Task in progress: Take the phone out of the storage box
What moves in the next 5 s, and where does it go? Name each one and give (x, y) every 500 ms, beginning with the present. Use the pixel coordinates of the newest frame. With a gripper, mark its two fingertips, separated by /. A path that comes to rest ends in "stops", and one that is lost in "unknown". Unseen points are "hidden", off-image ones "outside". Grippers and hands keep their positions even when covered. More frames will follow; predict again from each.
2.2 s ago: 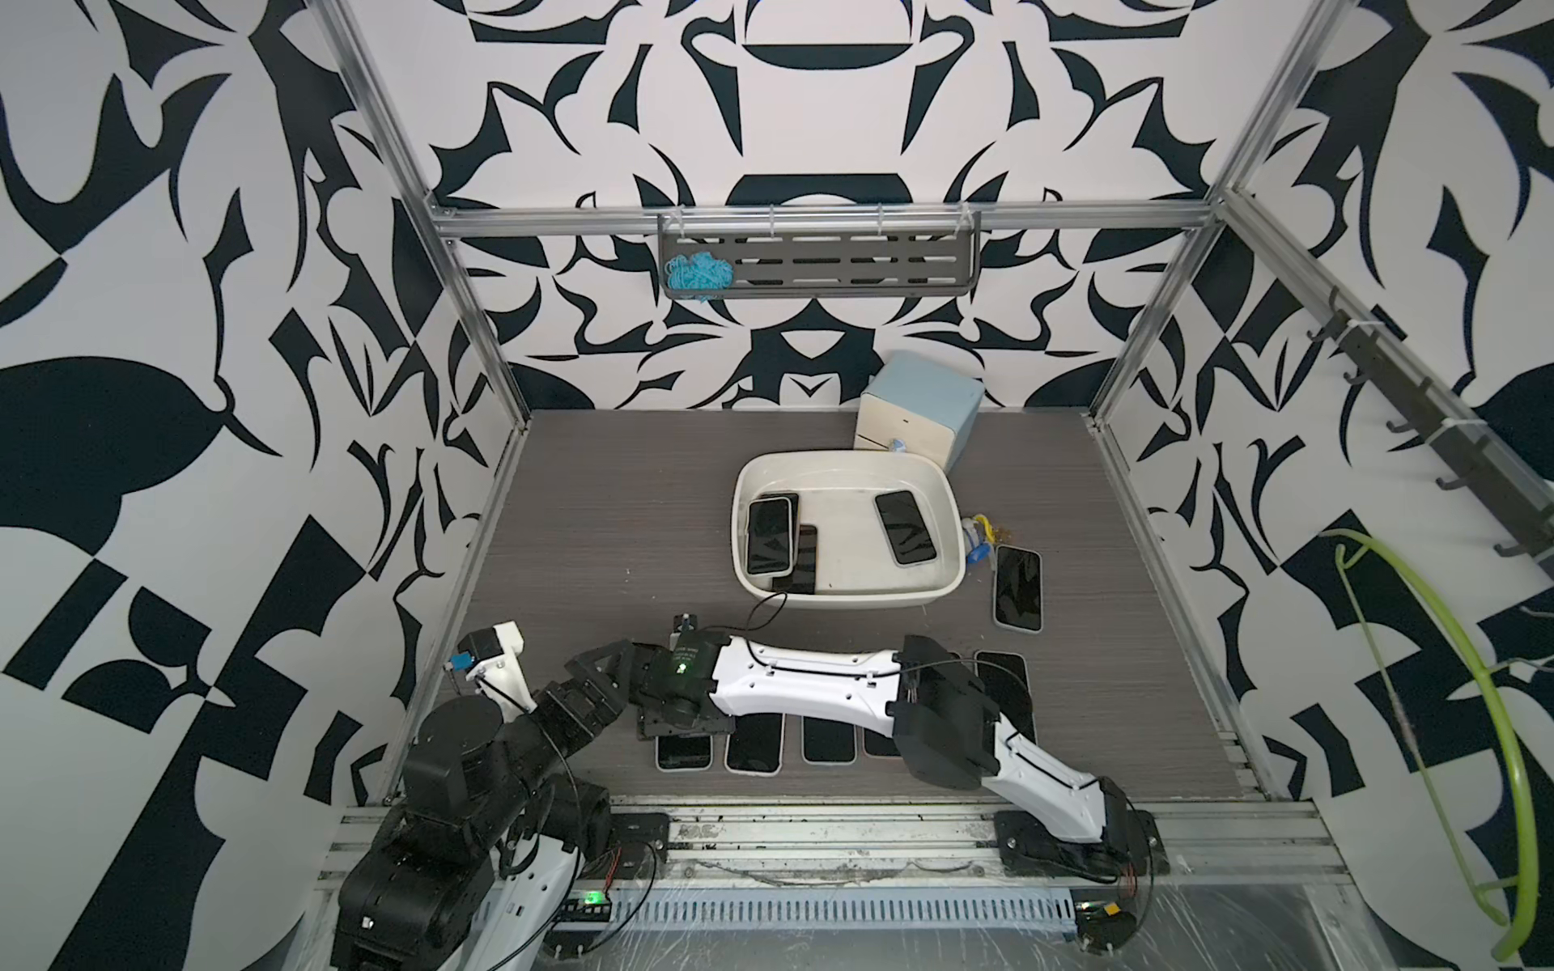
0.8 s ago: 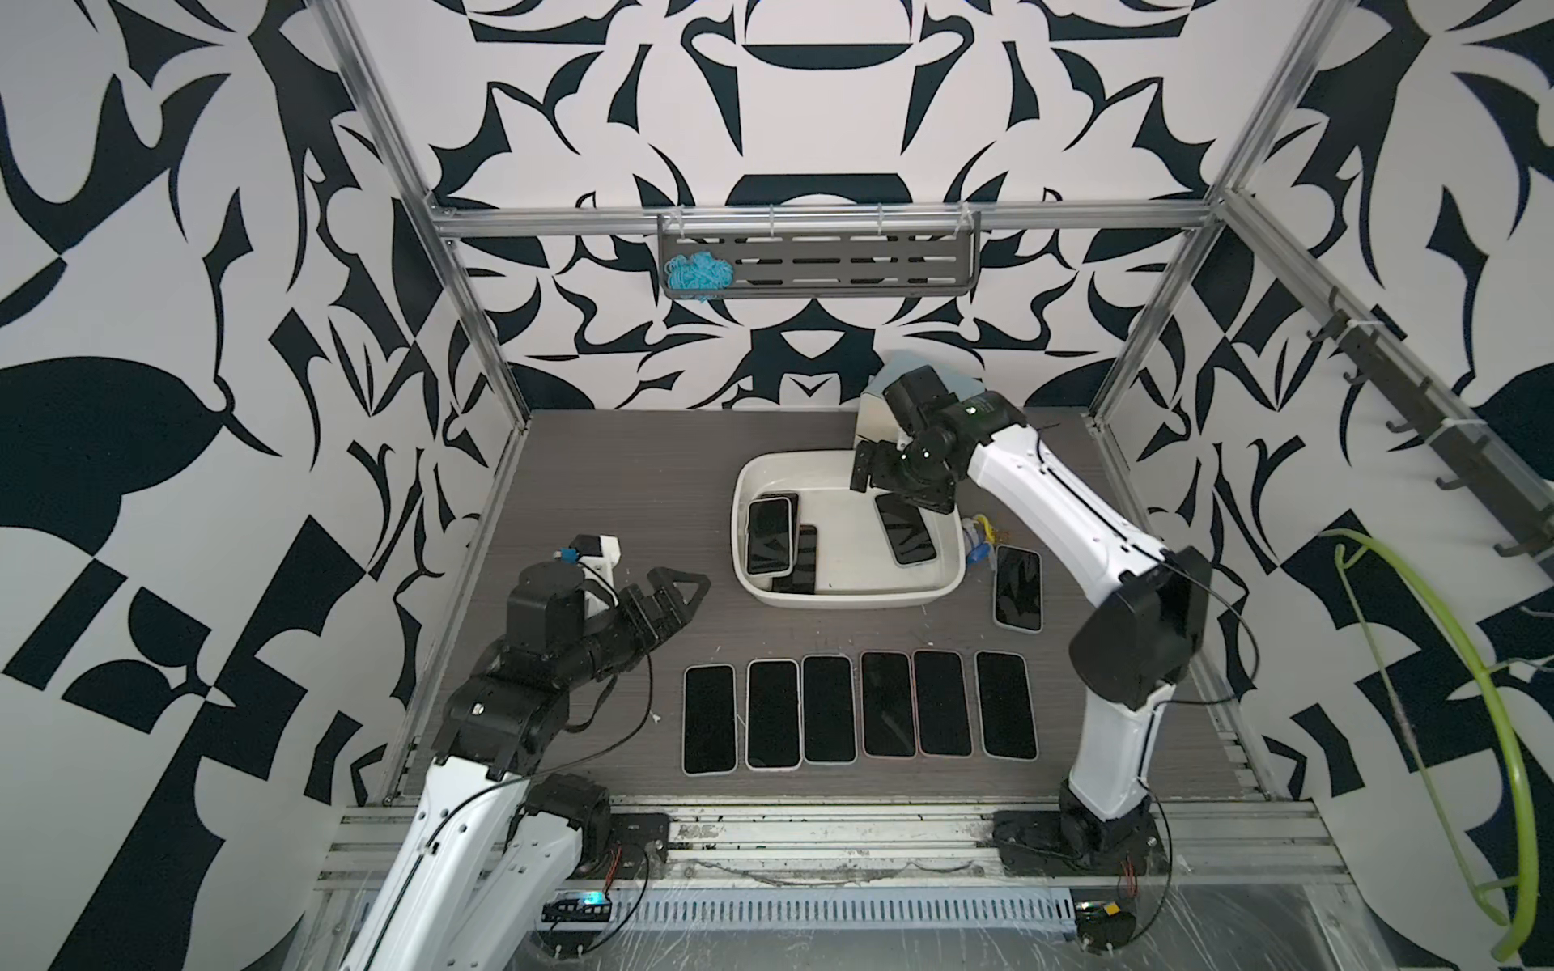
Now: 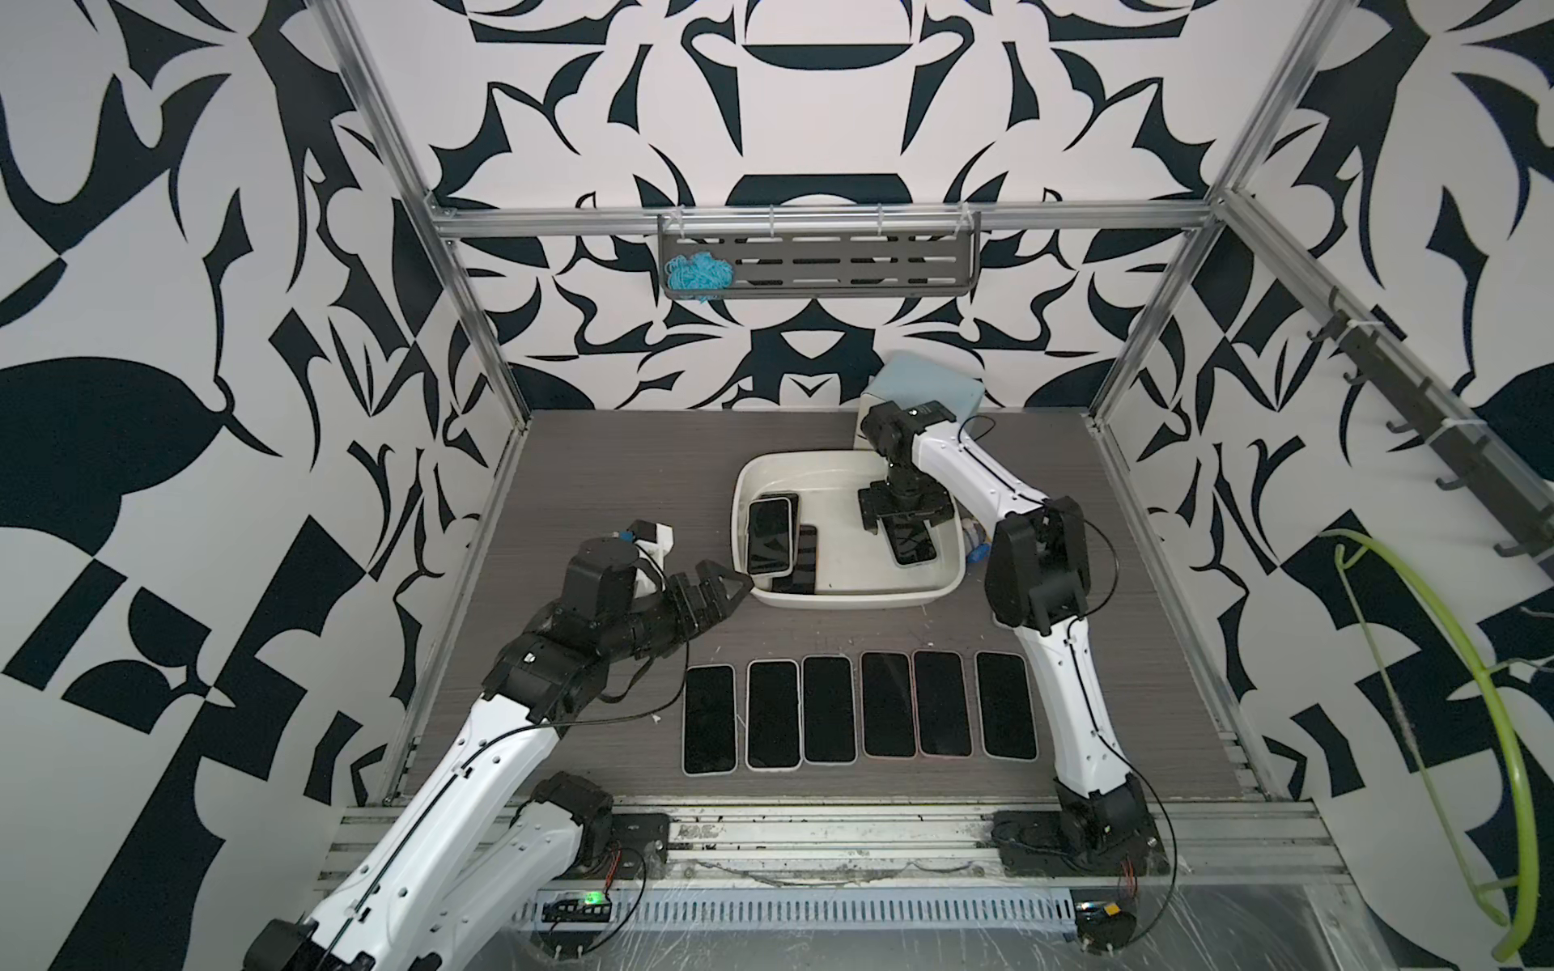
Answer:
black phone: (906, 527) (902, 527) (893, 523) (891, 507) (915, 511) (976, 552) (1037, 592) (1072, 618) stops
robot's left gripper: (708, 610)/(750, 582) (706, 608)/(748, 583) (695, 630)/(739, 602) (687, 634)/(732, 608) (694, 621)/(738, 597) (726, 604)/(769, 581) (734, 598)/(776, 578) (730, 590)/(774, 571) (725, 587)/(768, 568) (717, 594)/(763, 576) (702, 601)/(749, 579)
robot's right gripper: (878, 536)/(931, 530) (873, 556)/(924, 554) (867, 540)/(914, 538) (875, 537)/(915, 536) (879, 477)/(922, 484) (998, 540)/(1048, 553) (1032, 611)/(1082, 623) (1044, 630)/(1092, 647) (1037, 621)/(1092, 643) (1042, 570)/(1095, 603) (869, 539)/(908, 553)

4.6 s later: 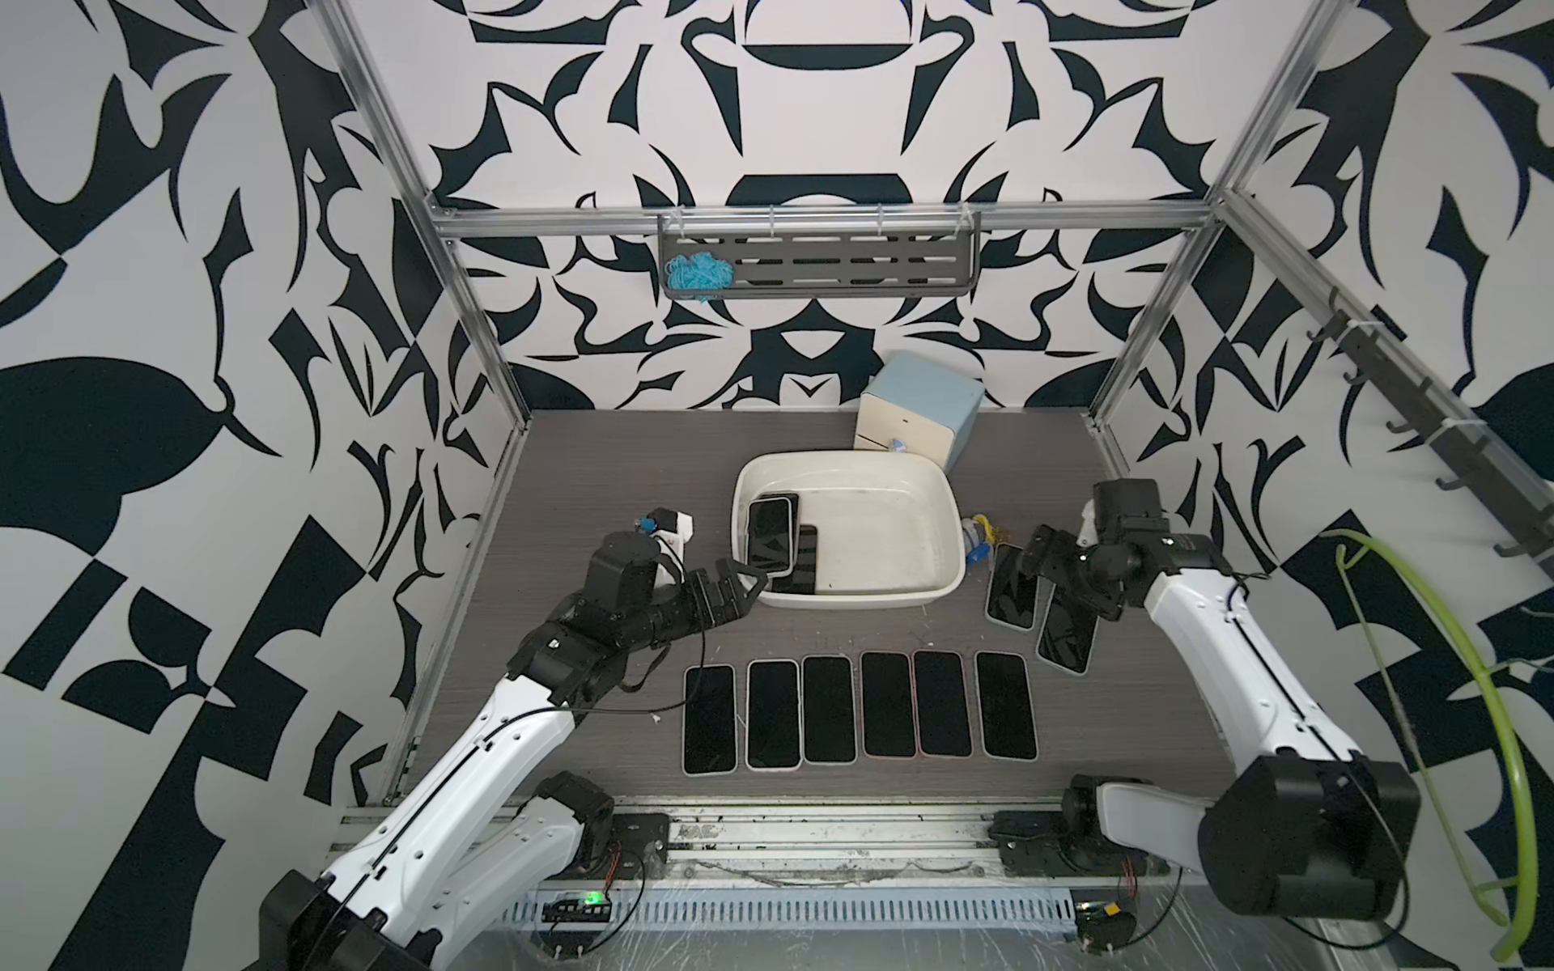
white plastic storage box: (847, 527) (847, 527) (847, 527) (846, 527) (831, 521) (814, 514) (803, 509) stops
black phone with white rim: (770, 536) (770, 536) (770, 536) (768, 536) (757, 519) (742, 501) (735, 492) (734, 482) (750, 484) (805, 474) (781, 490)
black phone with pinkish rim: (777, 527) (777, 527) (777, 527) (775, 527) (771, 516) (765, 504) (763, 497) (765, 491) (778, 490) stops
black phone: (796, 558) (796, 558) (796, 558) (795, 558) (780, 548) (764, 533) (754, 526) (749, 519) (764, 521) (782, 527) (789, 529)
robot's left gripper: (717, 594)/(763, 576) (697, 605)/(745, 582) (684, 620)/(732, 593) (684, 626)/(734, 599) (683, 628)/(736, 603) (687, 623)/(740, 599) (679, 624)/(734, 599) (662, 635)/(718, 611) (656, 644)/(712, 618) (681, 624)/(733, 597) (688, 603)/(738, 577)
robot's right gripper: (1016, 562)/(1069, 593) (846, 538)/(881, 552) (779, 557)/(807, 569) (772, 563)/(794, 572) (761, 551)/(777, 560) (747, 525)/(759, 533) (746, 517)/(752, 521) (745, 502)/(752, 508) (753, 496)/(756, 498) (840, 489)/(843, 492) (802, 495)/(804, 497)

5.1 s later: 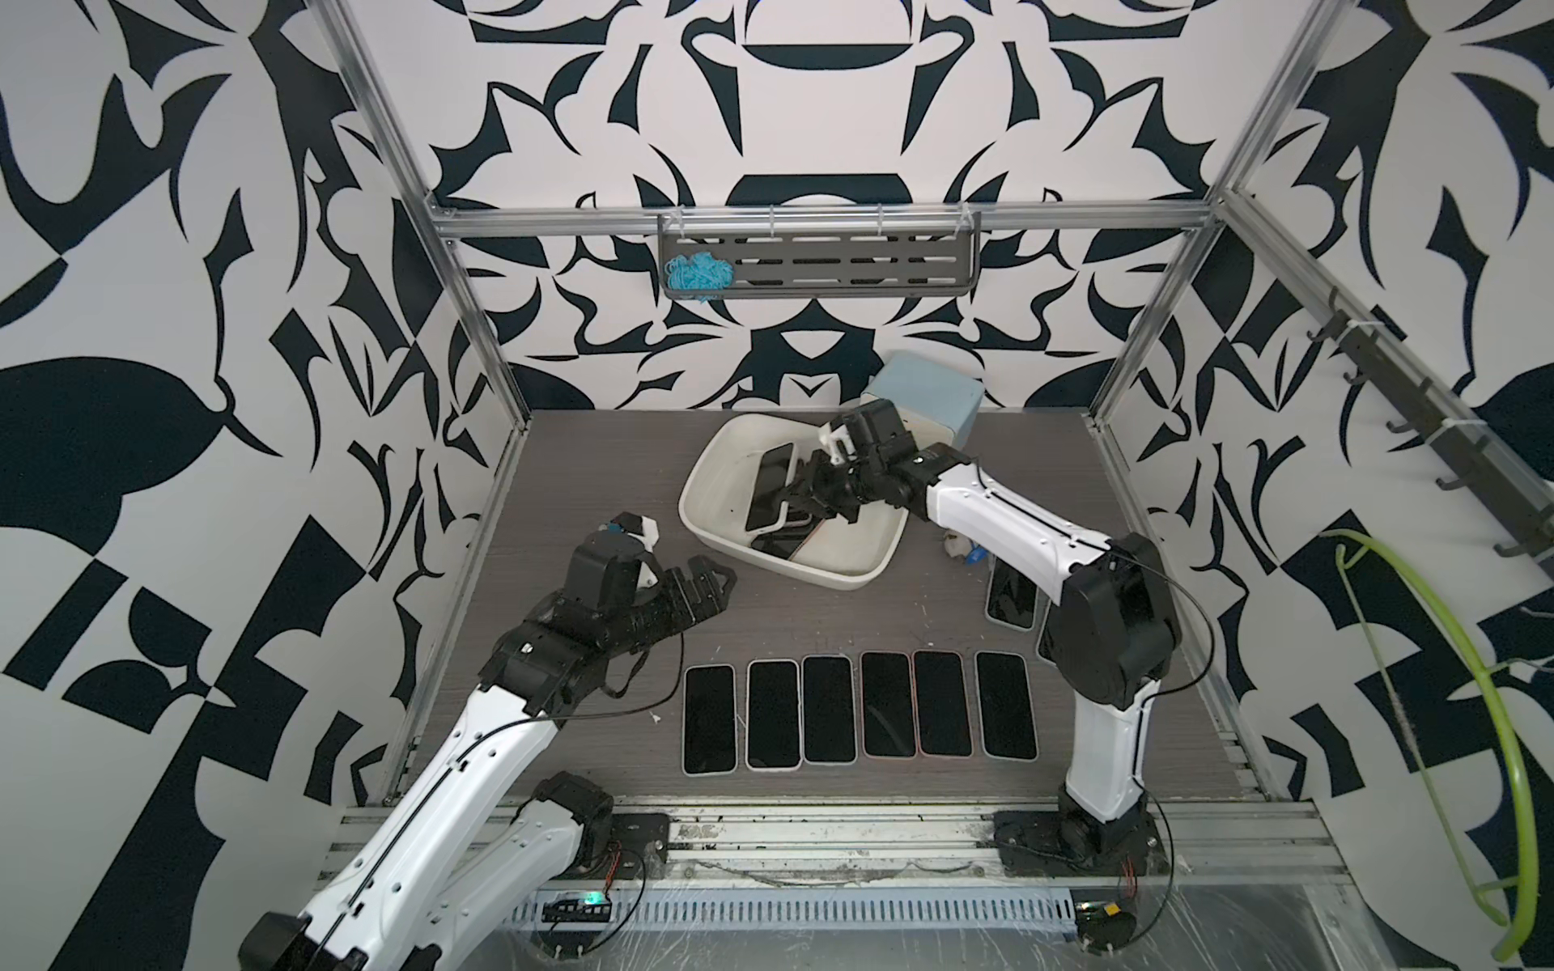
black phone with white rim: (770, 495) (692, 571) (662, 609) stops
robot's left gripper: (680, 601)/(731, 575) (622, 605)/(678, 577) (611, 623)/(668, 595) (636, 613)/(690, 581) (659, 619)/(709, 584) (667, 625)/(718, 598) (656, 642)/(710, 619) (646, 635)/(704, 615) (658, 617)/(713, 595) (668, 616)/(720, 591) (675, 609)/(730, 588)
robot's right gripper: (784, 504)/(788, 506) (675, 599)/(679, 599) (671, 624)/(686, 628) (686, 605)/(718, 609) (768, 492)/(821, 497) (785, 530)/(836, 525) (763, 505)/(812, 502) (765, 500)/(813, 498) (785, 509)/(823, 501) (801, 511)/(843, 499) (778, 491)/(823, 485)

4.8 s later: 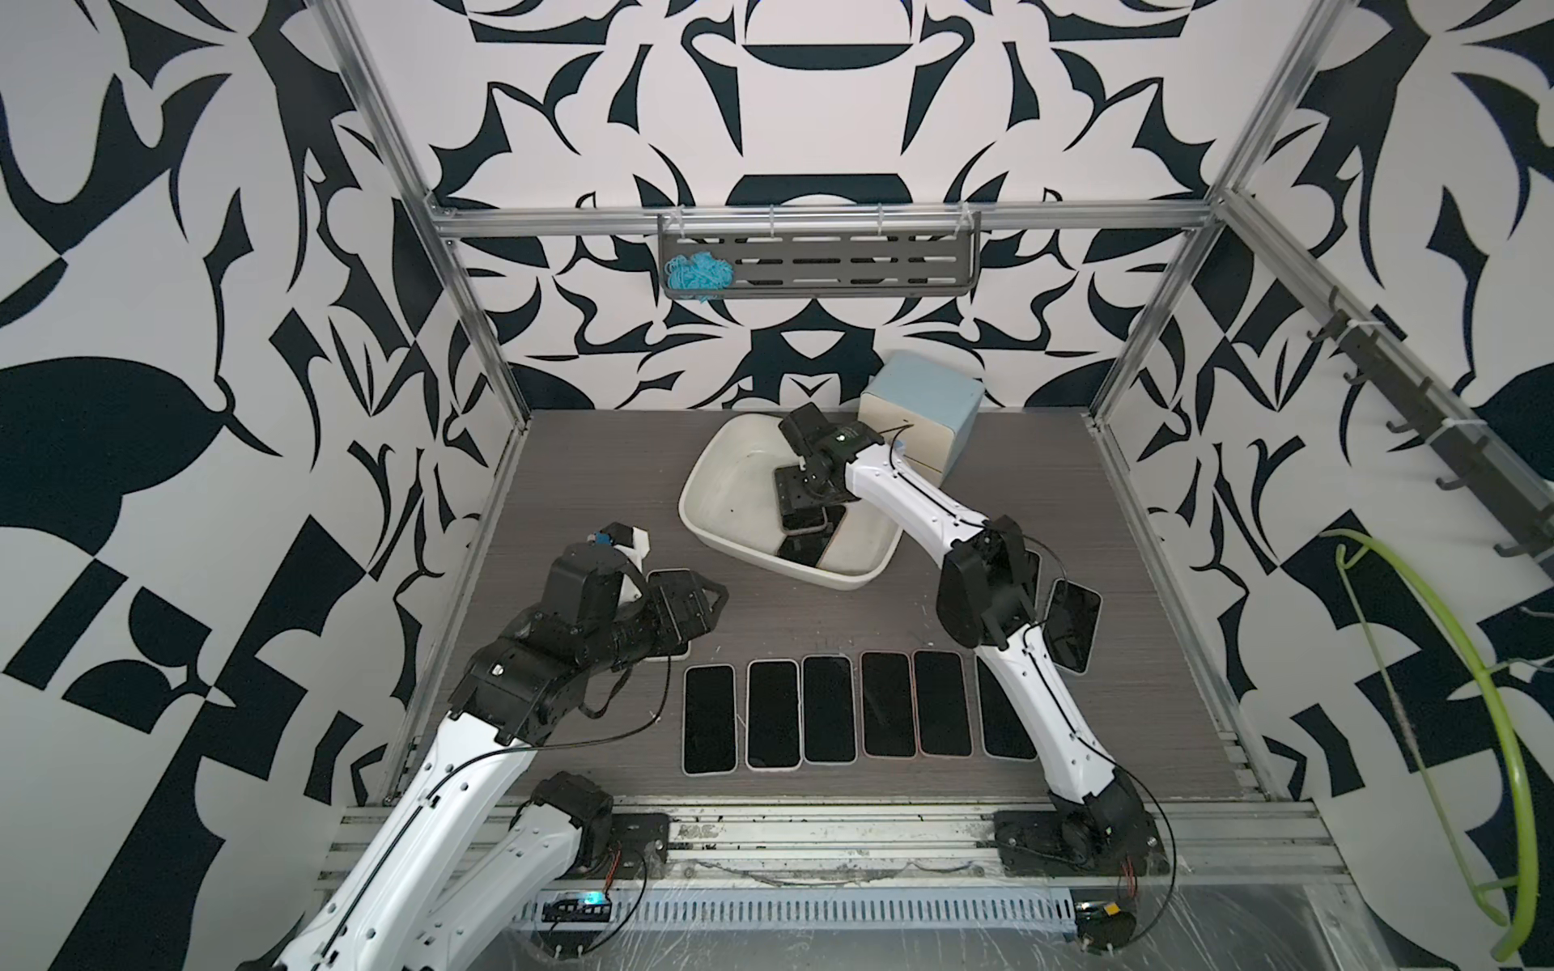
black phone with pinkish rim: (799, 498) (802, 498) (807, 498) (814, 498) (823, 496) (839, 470) (889, 514) (927, 564) (938, 583) stops
robot's left gripper: (671, 616)/(724, 593) (680, 599)/(737, 582) (684, 603)/(739, 585) (686, 604)/(740, 584) (694, 601)/(747, 580) (697, 601)/(747, 578) (718, 589)/(765, 566) (730, 584)/(776, 561) (718, 587)/(765, 565) (730, 541)/(784, 524) (791, 523)/(845, 529)
robot's right gripper: (789, 506)/(834, 499) (776, 498)/(822, 492) (785, 506)/(829, 496) (797, 505)/(837, 495) (804, 507)/(844, 498) (812, 465)/(852, 470) (859, 504)/(902, 513) (919, 563)/(964, 577) (915, 586)/(960, 599) (916, 574)/(962, 586) (908, 567)/(961, 582)

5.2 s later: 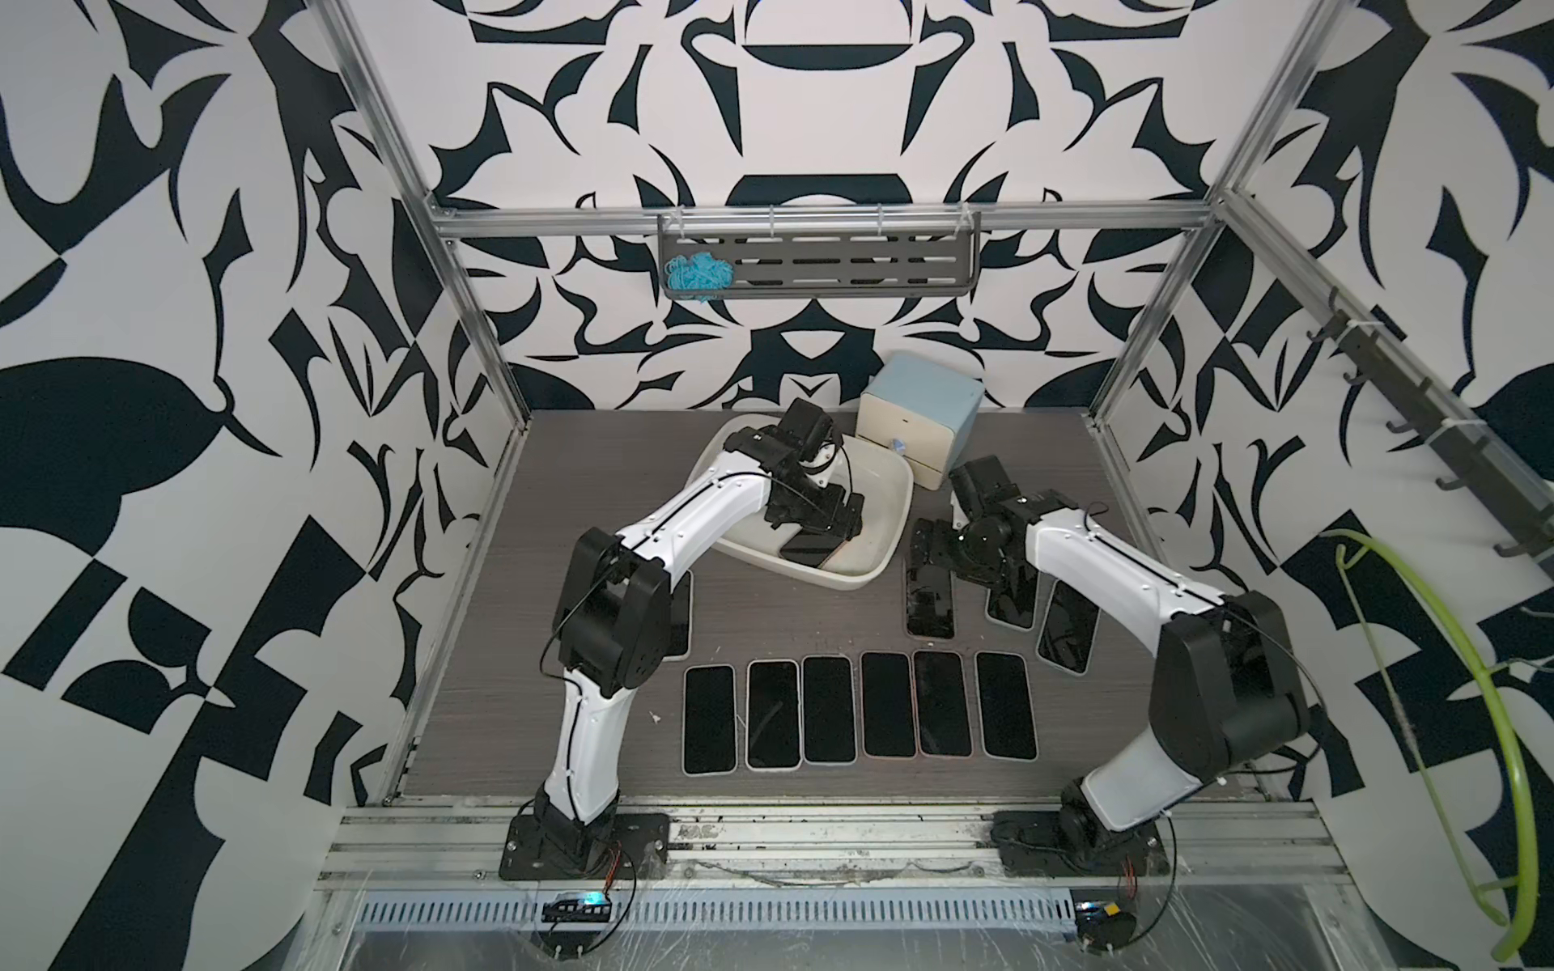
white plastic storage box: (796, 500) (796, 500) (796, 500) (796, 500) (790, 508) (787, 512) (777, 506) (733, 480) (710, 464) (687, 449) (673, 439)
black phone: (821, 534) (821, 534) (821, 534) (822, 536) (817, 544) (819, 526) (789, 512) (736, 588) (761, 593) (786, 597) (801, 600)
robot's left gripper: (804, 518)/(856, 530) (800, 525)/(844, 554) (800, 527)/(839, 560) (809, 533)/(838, 559) (801, 535)/(833, 561) (807, 506)/(844, 525) (767, 509)/(812, 522) (698, 592)/(748, 600) (726, 602)/(774, 605) (781, 582)/(824, 585) (773, 594)/(829, 598)
robot's right gripper: (910, 560)/(964, 577) (926, 559)/(979, 581) (929, 580)/(983, 603) (936, 581)/(989, 605) (928, 571)/(979, 598) (924, 567)/(973, 595) (864, 578)/(915, 599) (754, 506)/(799, 521) (808, 518)/(859, 533) (873, 557)/(925, 572) (883, 549)/(934, 567)

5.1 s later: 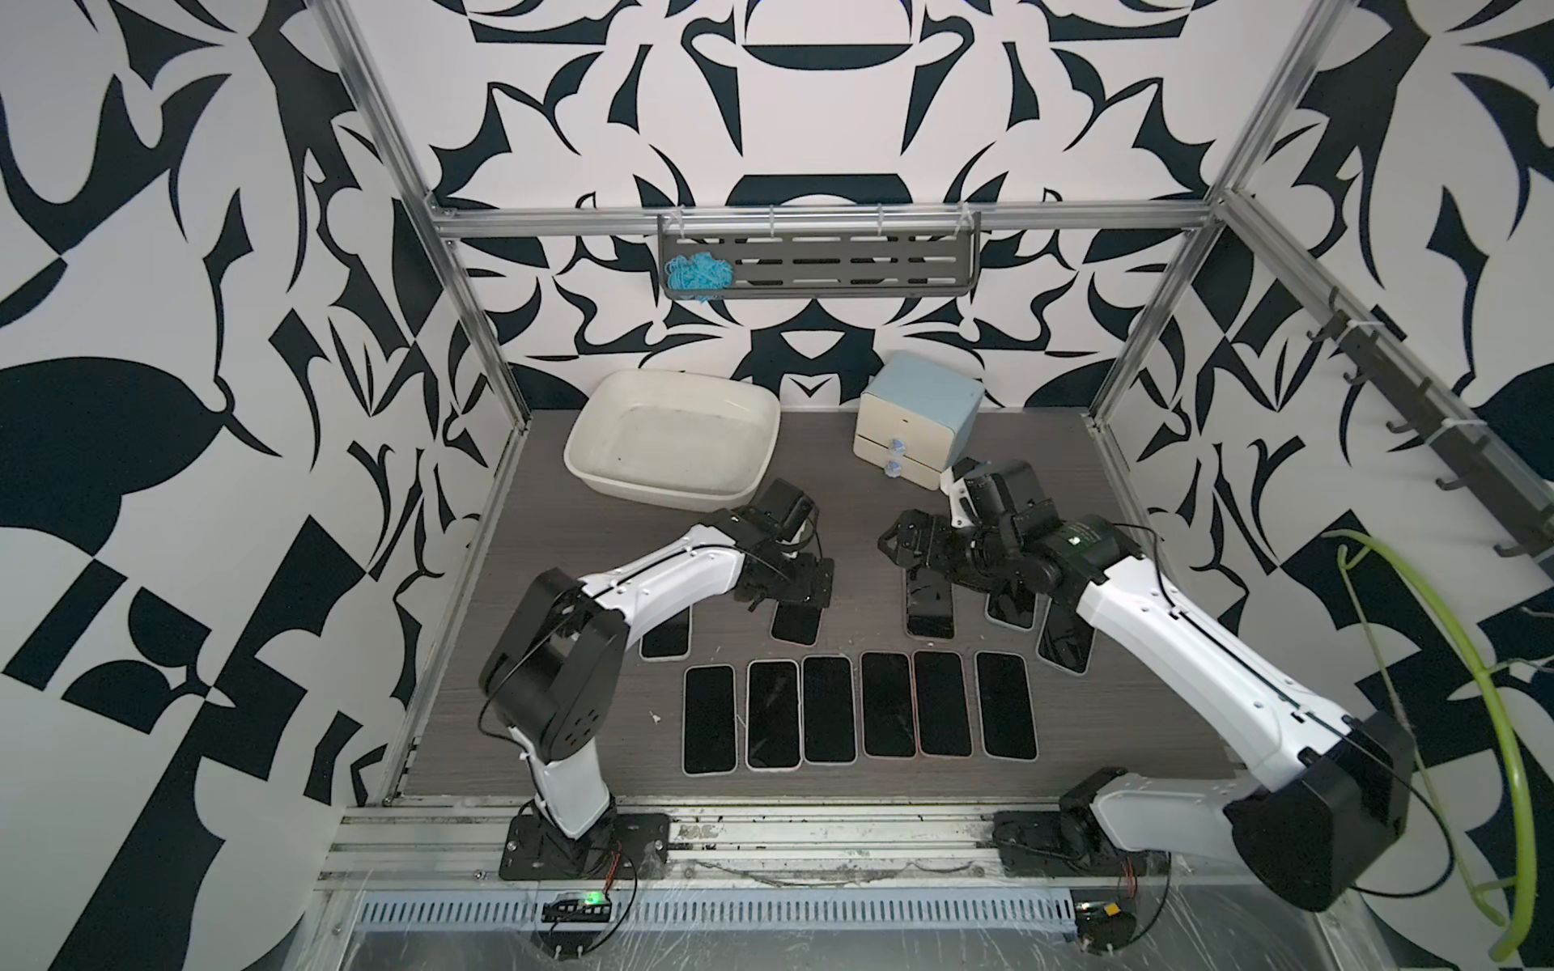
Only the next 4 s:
robot's left gripper: (771, 587)/(828, 591) (697, 555)/(762, 562) (598, 607)/(669, 607) (579, 597)/(655, 598) (545, 592)/(610, 574) (567, 559)/(625, 547) (593, 558)/(647, 552) stops
robot's right gripper: (883, 547)/(934, 566) (908, 520)/(961, 535) (1006, 548)/(1075, 554) (1010, 555)/(1072, 562) (1005, 559)/(1063, 565) (999, 560)/(1056, 566) stops

